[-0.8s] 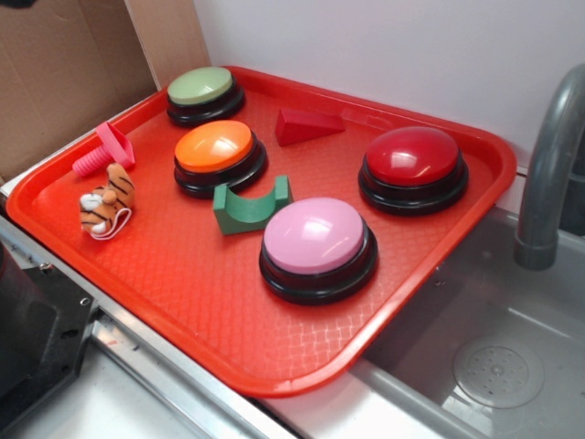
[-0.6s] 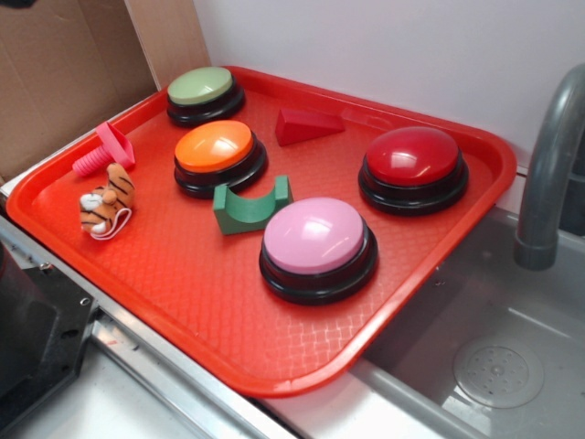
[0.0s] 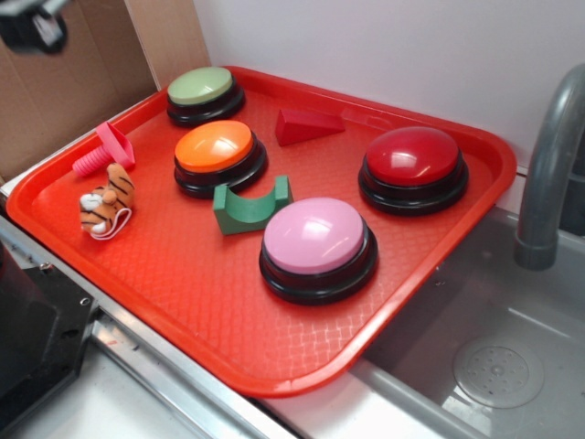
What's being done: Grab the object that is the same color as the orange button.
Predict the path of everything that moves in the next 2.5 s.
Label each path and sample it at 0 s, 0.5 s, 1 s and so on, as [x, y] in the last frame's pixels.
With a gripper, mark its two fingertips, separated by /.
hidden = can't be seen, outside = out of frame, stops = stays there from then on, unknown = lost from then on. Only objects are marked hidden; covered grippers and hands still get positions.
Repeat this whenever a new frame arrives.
orange striped plush tiger: [107, 201] [107, 201] [107, 201] [101, 202] [90, 202] [73, 130]
robot's right gripper: outside/[50, 59] [22, 138]/[89, 144] [70, 184]/[130, 195] [82, 201]/[138, 212] [94, 203]/[131, 213] [84, 113]/[113, 127]

